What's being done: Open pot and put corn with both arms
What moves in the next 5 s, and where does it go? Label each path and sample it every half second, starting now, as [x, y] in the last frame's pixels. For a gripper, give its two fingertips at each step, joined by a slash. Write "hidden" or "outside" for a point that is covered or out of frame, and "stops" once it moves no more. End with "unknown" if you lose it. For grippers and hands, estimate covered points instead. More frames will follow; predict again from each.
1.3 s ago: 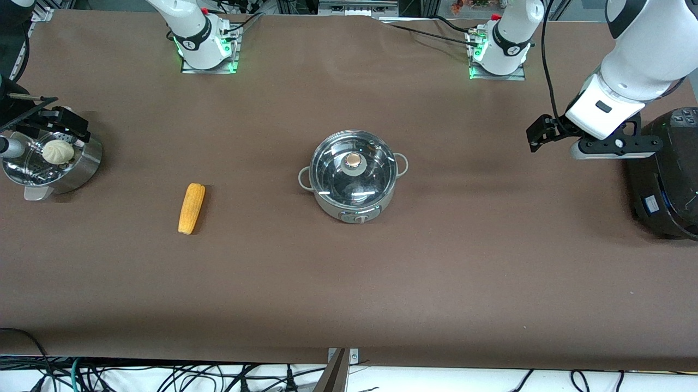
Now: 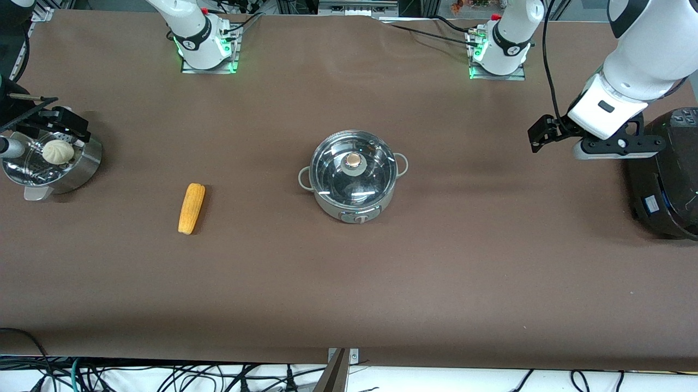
yellow corn cob: [192, 208] [192, 208] [192, 208] [192, 208] [192, 208] [192, 208] [192, 208] [192, 208] [190, 208] [209, 195] [261, 176]
glass pot lid with knob: [352, 168] [352, 168] [352, 168] [352, 168] [352, 168] [355, 168] [406, 171] [456, 175] [489, 194] [496, 215] [493, 216]
robot's left gripper: [534, 149]/[577, 147] [534, 149]/[577, 147] [518, 147]/[560, 148] [392, 140]/[430, 146] [339, 168]/[373, 172] [335, 161]/[367, 166] [346, 162]/[362, 165] [412, 163]/[432, 164] [514, 202]/[533, 207] [493, 204]/[518, 212] [520, 162]/[562, 170]
robot's right gripper: [39, 134]/[86, 138] [39, 134]/[86, 138] [38, 134]/[85, 138] [61, 149]/[105, 151] [147, 212]/[177, 212] [176, 220]/[203, 221] [177, 210]/[204, 210] [173, 200]/[200, 201] [183, 199]/[198, 199] [188, 197]/[202, 197] [292, 138]/[305, 138]

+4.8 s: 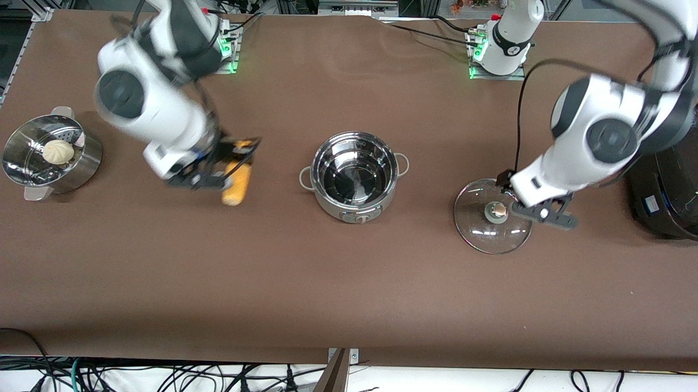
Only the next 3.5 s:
yellow corn cob: [238, 174] [291, 177] [345, 181] [350, 182] stops
robot's left gripper: [504, 188]/[540, 198] [558, 155]/[603, 159] [563, 158]/[608, 161] [568, 154]/[614, 156] [569, 145]/[615, 146] stops
robot's right gripper: [235, 162]/[248, 163] [332, 149]/[344, 150] [347, 164]/[357, 165] [344, 162]/[362, 165] [312, 147]/[346, 153] [135, 203]/[174, 207] [92, 171]/[135, 179] [17, 146]/[64, 151]

